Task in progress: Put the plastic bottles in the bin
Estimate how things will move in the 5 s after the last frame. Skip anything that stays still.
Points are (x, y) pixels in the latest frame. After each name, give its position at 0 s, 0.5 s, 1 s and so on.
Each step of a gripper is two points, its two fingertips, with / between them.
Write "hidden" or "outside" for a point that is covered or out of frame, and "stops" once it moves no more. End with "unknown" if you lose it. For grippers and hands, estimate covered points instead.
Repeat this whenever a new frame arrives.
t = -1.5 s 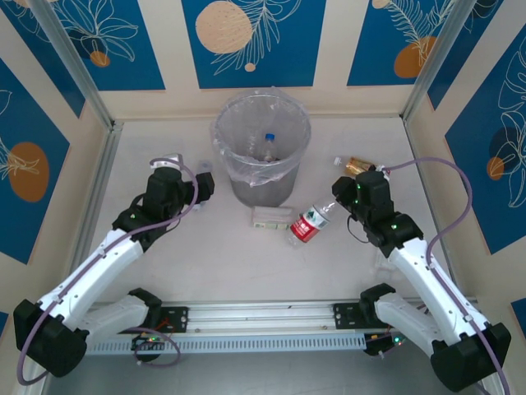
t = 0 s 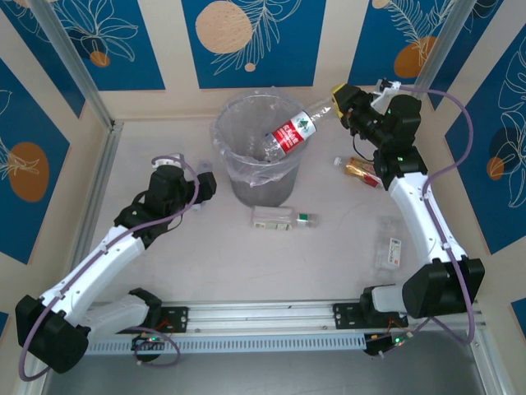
water bottle with red label and red cap: (300, 128) (292, 133) (284, 138) (279, 143) (275, 148) (273, 151) (273, 151) (274, 150) (277, 150) stops
robot's left gripper: (178, 184)/(208, 177) (176, 185)/(205, 178) (176, 185)/(205, 178) (172, 187)/(201, 178) (168, 197)/(195, 185) (170, 199)/(197, 190) (178, 190)/(204, 184) (187, 183)/(212, 180) (189, 179)/(213, 179) (186, 183)/(207, 184) (187, 188)/(203, 188)
robot's right gripper: (334, 89)/(335, 96) (322, 84)/(327, 89) (282, 88)/(292, 87) (264, 106)/(277, 100) (253, 116)/(276, 106) (262, 118)/(294, 109) (307, 133)/(338, 135) (321, 154)/(350, 161) (327, 155)/(355, 164) (329, 158)/(356, 169) (330, 161)/(357, 172)

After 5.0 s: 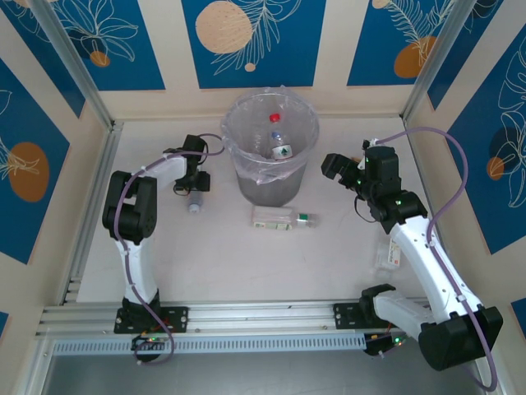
small clear bottle with white cap: (196, 187) (196, 181) (196, 175) (202, 148) (210, 116) (222, 92) (254, 98) (264, 117) (265, 133) (265, 147) (265, 149)
robot's left gripper: (187, 188)/(203, 188) (189, 186)/(203, 186) (190, 176)/(205, 175) (193, 160)/(208, 157) (195, 117)/(209, 114) (228, 84)/(240, 83) (259, 94)/(272, 94) (263, 114)/(276, 116) (263, 128)/(277, 130) (261, 132)/(282, 134) (263, 124)/(285, 126)
robot's right gripper: (330, 161)/(357, 172) (332, 165)/(360, 177) (333, 167)/(361, 179) (334, 168)/(362, 180) (335, 167)/(361, 180) (335, 169)/(362, 181) (338, 171)/(365, 183) (338, 171)/(365, 184) (339, 171)/(365, 184) (338, 173)/(365, 186) (338, 181)/(363, 195)

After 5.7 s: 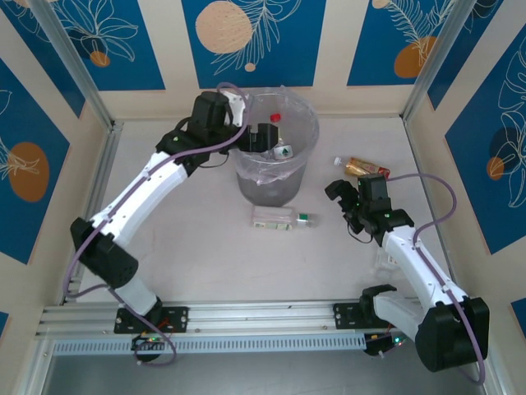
square clear bottle with green neck band: (283, 219) (283, 219) (283, 219) (283, 219) (283, 219) (286, 223) (297, 221) (307, 219) (318, 214) (333, 203) (348, 181)
robot's left gripper: (251, 132)/(278, 134) (205, 150)/(235, 149) (181, 181)/(208, 169) (176, 195)/(202, 180) (174, 195)/(200, 180) (173, 195)/(200, 180) (178, 196)/(204, 182) (184, 191)/(210, 178) (185, 191)/(211, 179) (192, 186)/(218, 176) (192, 189)/(218, 179)
robot's right gripper: (331, 191)/(348, 214) (323, 202)/(333, 230) (312, 206)/(314, 236) (305, 204)/(305, 232) (300, 213)/(302, 235) (304, 218)/(304, 232) (319, 218)/(319, 229) (327, 217)/(328, 228) (338, 202)/(341, 213) (352, 188)/(359, 196) (361, 161)/(371, 166)

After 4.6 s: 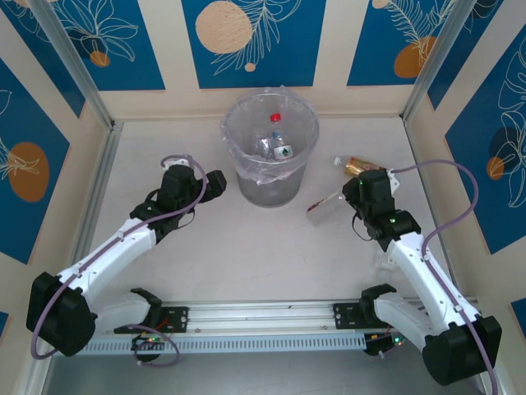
square clear bottle with green neck band: (334, 202) (351, 176) (352, 154) (322, 128) (298, 123) (274, 119) (260, 124) (254, 135) (249, 143) stops
robot's right gripper: (353, 185)/(360, 193) (364, 157)/(374, 162) (366, 135)/(376, 139) (341, 104)/(348, 107) (310, 82)/(316, 85) (277, 85)/(284, 86) (257, 108)/(264, 107) (249, 113)/(268, 111) (285, 112)/(310, 108) (335, 126)/(362, 126) (342, 150)/(367, 144)

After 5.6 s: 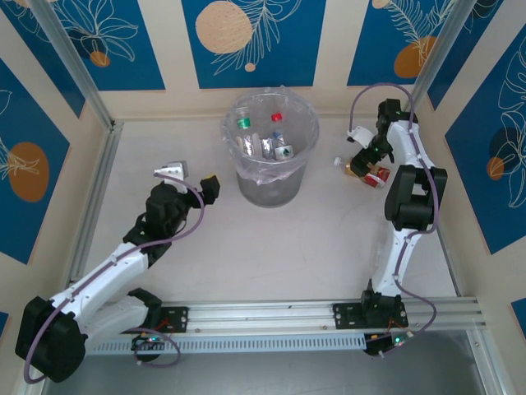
bottle with gold and red label: (363, 171) (363, 171) (363, 171) (359, 170) (354, 169) (349, 168) (347, 165) (356, 148) (345, 142) (326, 128) (306, 113)
robot's left gripper: (183, 177)/(211, 175) (203, 188)/(228, 196) (209, 188)/(232, 198) (209, 188)/(233, 198) (210, 188)/(233, 198) (210, 189)/(233, 199) (209, 189)/(233, 200) (206, 189)/(231, 198) (204, 191)/(230, 196) (204, 190)/(230, 190) (207, 186)/(232, 185)
robot's right gripper: (358, 171)/(374, 152) (357, 184)/(369, 165) (357, 180)/(364, 168) (353, 178)/(360, 165) (348, 175)/(356, 163) (344, 176)/(352, 164) (339, 173)/(349, 163) (344, 153)/(360, 146) (333, 145)/(349, 141) (327, 138)/(343, 134) (304, 116)/(320, 112)

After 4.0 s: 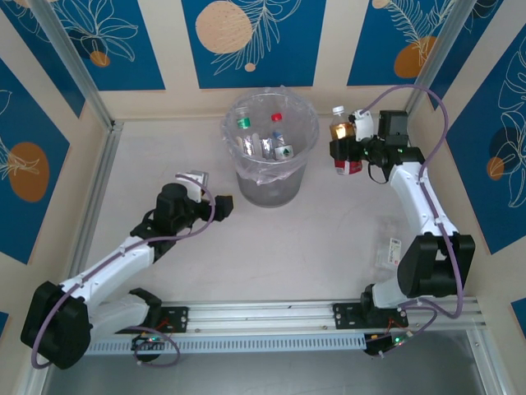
bottle with gold and red label: (345, 142) (326, 128) (306, 113) (291, 104) (290, 118) (289, 133) (288, 144) stops
robot's left gripper: (204, 191)/(230, 196) (204, 190)/(230, 190) (207, 186)/(232, 185) (207, 186)/(232, 185) (206, 186)/(231, 185) (205, 186)/(230, 185) (205, 186)/(230, 185) (206, 187)/(231, 185) (207, 188)/(231, 186) (206, 188)/(231, 186) (201, 188)/(227, 188)
robot's right gripper: (333, 145)/(349, 141) (327, 138)/(343, 134) (303, 115)/(320, 111) (274, 106)/(291, 101) (270, 117)/(289, 111) (265, 122)/(296, 112) (274, 115)/(308, 106) (314, 124)/(349, 122) (366, 146)/(396, 161) (387, 192)/(408, 217) (391, 207)/(411, 232)

